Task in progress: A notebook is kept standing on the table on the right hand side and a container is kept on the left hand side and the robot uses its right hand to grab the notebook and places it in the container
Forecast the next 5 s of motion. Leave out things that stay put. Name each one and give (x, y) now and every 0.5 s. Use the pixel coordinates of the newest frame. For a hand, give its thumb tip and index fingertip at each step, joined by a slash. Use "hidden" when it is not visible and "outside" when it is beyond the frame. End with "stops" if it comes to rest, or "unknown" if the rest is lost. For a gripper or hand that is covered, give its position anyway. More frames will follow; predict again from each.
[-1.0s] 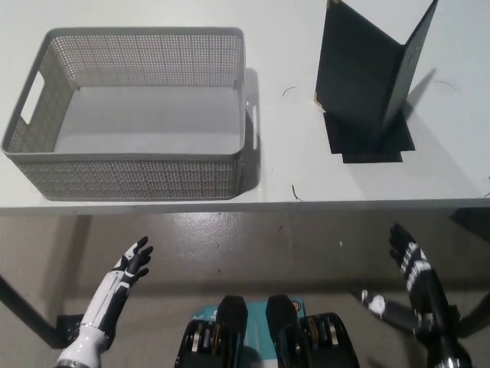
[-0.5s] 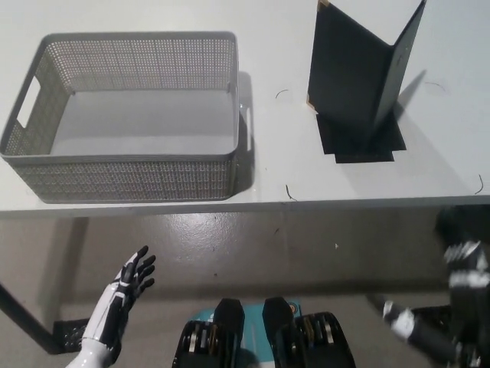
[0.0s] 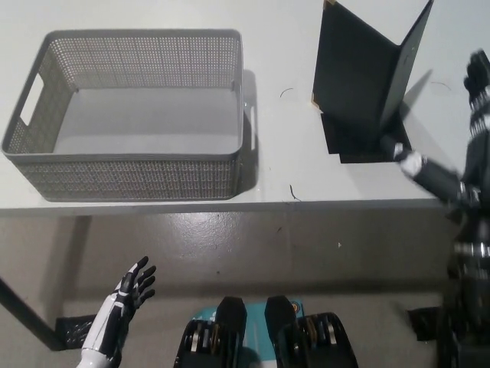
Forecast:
black notebook: (368, 67) (366, 67) (354, 65) (348, 40) (311, 12) (229, 16) (175, 71) (150, 135) (161, 133) stops
left robot hand: (129, 274)/(146, 257) (129, 280)/(147, 264) (132, 293)/(150, 277) (133, 297)/(152, 280) (136, 298)/(155, 281) (139, 296)/(158, 279) (144, 295)/(162, 277) (149, 296)/(167, 279) stops
right robot hand: (383, 141)/(479, 51) (352, 107)/(422, 43) (330, 85)/(388, 52) (342, 27)/(396, 18) (317, 0)/(366, 0) (229, 3)/(279, 0) (165, 17)/(217, 0) (169, 19)/(232, 0) (270, 0)/(341, 0) (355, 100)/(426, 67) (382, 250)/(451, 166)

